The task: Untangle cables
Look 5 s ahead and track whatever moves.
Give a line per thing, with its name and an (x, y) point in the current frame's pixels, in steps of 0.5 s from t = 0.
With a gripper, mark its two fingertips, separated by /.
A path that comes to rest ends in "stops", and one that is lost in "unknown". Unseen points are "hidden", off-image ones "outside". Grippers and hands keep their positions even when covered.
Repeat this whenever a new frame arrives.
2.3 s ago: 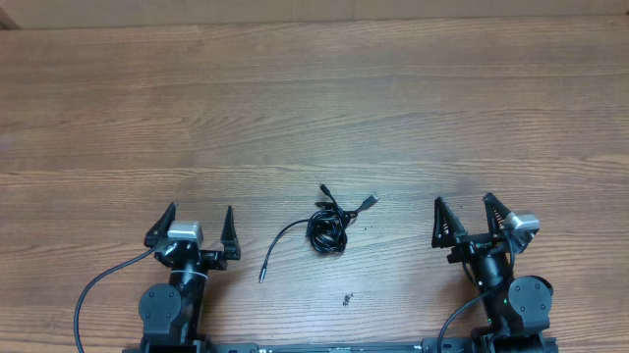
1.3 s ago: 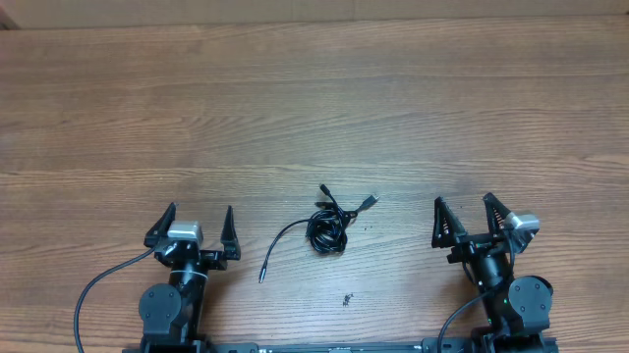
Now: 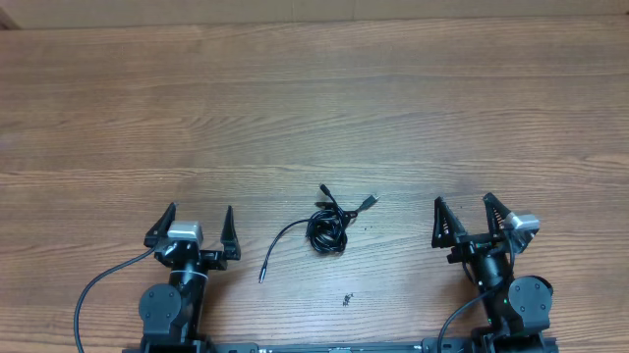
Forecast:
robot's left gripper: (176, 205)/(229, 208) (174, 206)/(227, 208) (174, 206)/(227, 208) (176, 217)/(228, 219) (169, 213)/(224, 214) (172, 198)/(225, 199) (176, 192)/(228, 193) (182, 170)/(234, 171) (189, 171)/(240, 174) (192, 184)/(242, 189) (192, 185)/(242, 190)

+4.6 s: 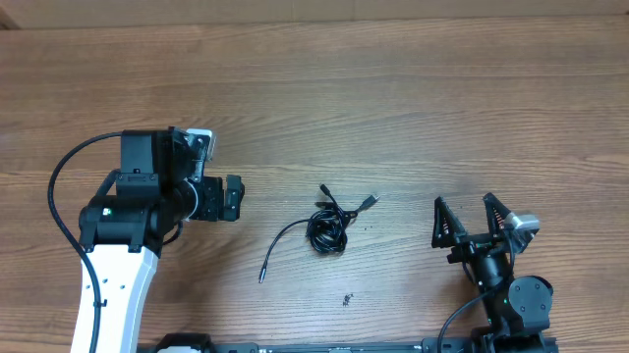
robot's left gripper: (192, 185)/(242, 190) (192, 185)/(242, 190) (192, 180)/(242, 186) (195, 181)/(244, 187) (208, 186)/(256, 193) (232, 183)/(279, 197) (242, 186)/(286, 198) (243, 183)/(287, 195) (243, 182)/(287, 194) (246, 177)/(290, 188) (266, 185)/(309, 199)

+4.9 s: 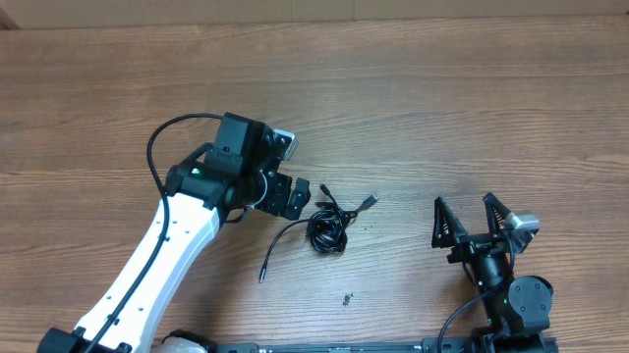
tangled black cable bundle: (326, 227) (326, 227) (326, 227) (326, 227) (326, 229) (326, 232) (325, 234) (330, 212) (338, 206) (351, 198) (372, 178)
robot's left gripper: (265, 182)/(308, 197) (282, 206)/(323, 221) (286, 213)/(327, 227) (284, 217)/(327, 229) (281, 224)/(324, 236) (283, 232)/(325, 244) (308, 239)/(309, 239) (312, 217)/(313, 217) (330, 199)/(330, 199) (342, 183)/(342, 183) (374, 165)/(374, 165)
robot's right gripper: (440, 200)/(485, 195) (441, 200)/(485, 195) (441, 200)/(485, 195) (441, 200)/(485, 195) (440, 200)/(485, 195) (441, 200)/(485, 195) (441, 200)/(485, 195) (441, 200)/(485, 195) (440, 200)/(485, 195) (441, 199)/(486, 194) (420, 213)/(456, 198)

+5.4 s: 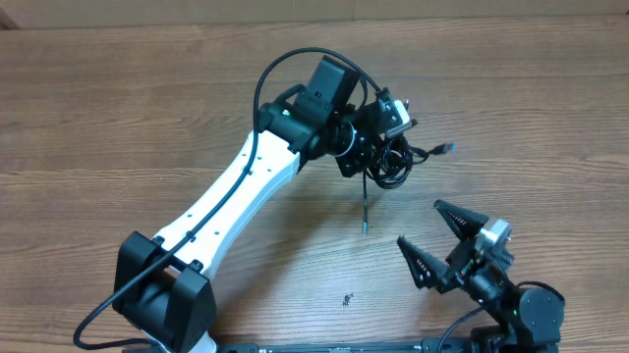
tangled black cable bundle: (392, 164) (399, 169) (387, 175) (401, 186) (413, 189) (405, 185) (393, 184) (376, 185) (381, 169) (388, 160) (396, 163)
robot's left gripper: (385, 151)/(385, 151) (385, 162)/(386, 162) (372, 173)/(372, 174) (393, 184)/(394, 184) (393, 183)/(393, 183) (356, 154)/(397, 179) (338, 132)/(377, 167) (327, 138)/(362, 187) (324, 146)/(349, 207) (341, 120)/(372, 193) (363, 124)/(388, 200)
robot's right gripper: (402, 240)/(435, 203) (404, 252)/(431, 209) (396, 210)/(431, 194) (395, 203)/(426, 186) (413, 190)/(417, 189) (416, 190)/(418, 189) (396, 189)/(397, 188) (384, 188)/(384, 187) (387, 172)/(387, 171) (398, 172)/(398, 172) (411, 173)/(411, 173)

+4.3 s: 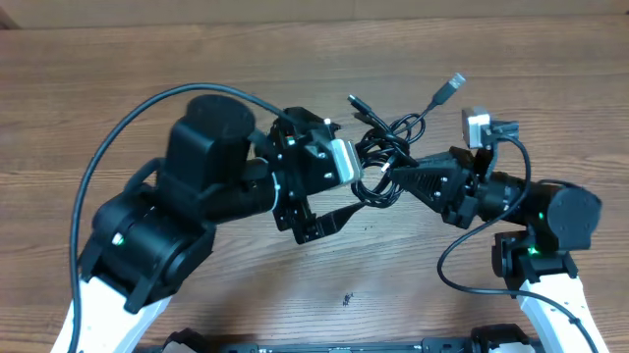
tangled black cable bundle: (384, 159) (393, 161) (401, 164) (389, 157) (347, 135) (325, 128) (328, 121) (329, 119) (329, 119) (338, 132) (349, 148)
robot's left gripper: (338, 131)/(362, 202) (350, 127)/(379, 200) (379, 140)/(393, 190) (390, 161)/(391, 164) (336, 127)/(338, 130) (309, 137)/(311, 138) (316, 125)/(318, 126) (319, 125)/(321, 124) (319, 126)/(321, 125) (332, 141)/(334, 140) (343, 157)/(345, 157)
robot's right gripper: (394, 169)/(394, 168) (408, 171)/(408, 171) (413, 176)/(413, 176) (413, 175)/(412, 171) (407, 171)/(400, 140) (388, 168)/(395, 138) (392, 161)/(408, 108) (392, 161)/(408, 106) (392, 142)/(419, 94) (362, 147)/(380, 115) (365, 136)/(377, 113)

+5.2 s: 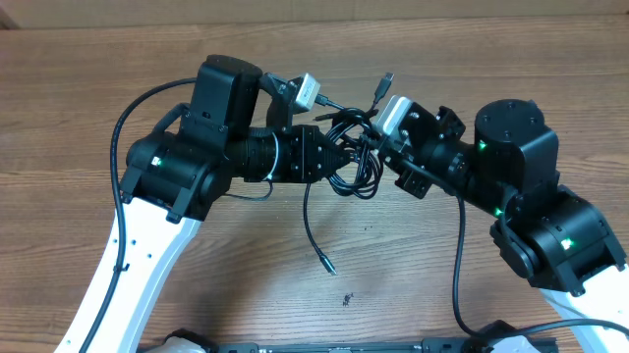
tangled black cable bundle: (353, 154) (345, 142) (337, 131) (337, 129) (349, 143) (351, 148) (344, 150) (339, 150) (325, 139) (326, 137) (339, 143)
robot's left gripper: (344, 158)/(346, 158) (345, 155)/(347, 155) (326, 128)/(328, 128) (322, 135)/(324, 134) (344, 147)/(346, 147) (344, 144)/(346, 144) (336, 137)/(338, 136) (328, 131)/(330, 130) (306, 117)/(308, 116) (313, 126)/(315, 125) (330, 134)/(332, 133)
robot's right gripper: (365, 134)/(374, 119) (370, 133)/(372, 131) (376, 154)/(376, 153) (367, 147)/(375, 132) (366, 136)/(369, 130) (371, 143)/(371, 143) (367, 168)/(368, 168) (372, 186)/(372, 186) (368, 183)/(372, 172) (357, 171)/(369, 150) (354, 168)/(364, 150)

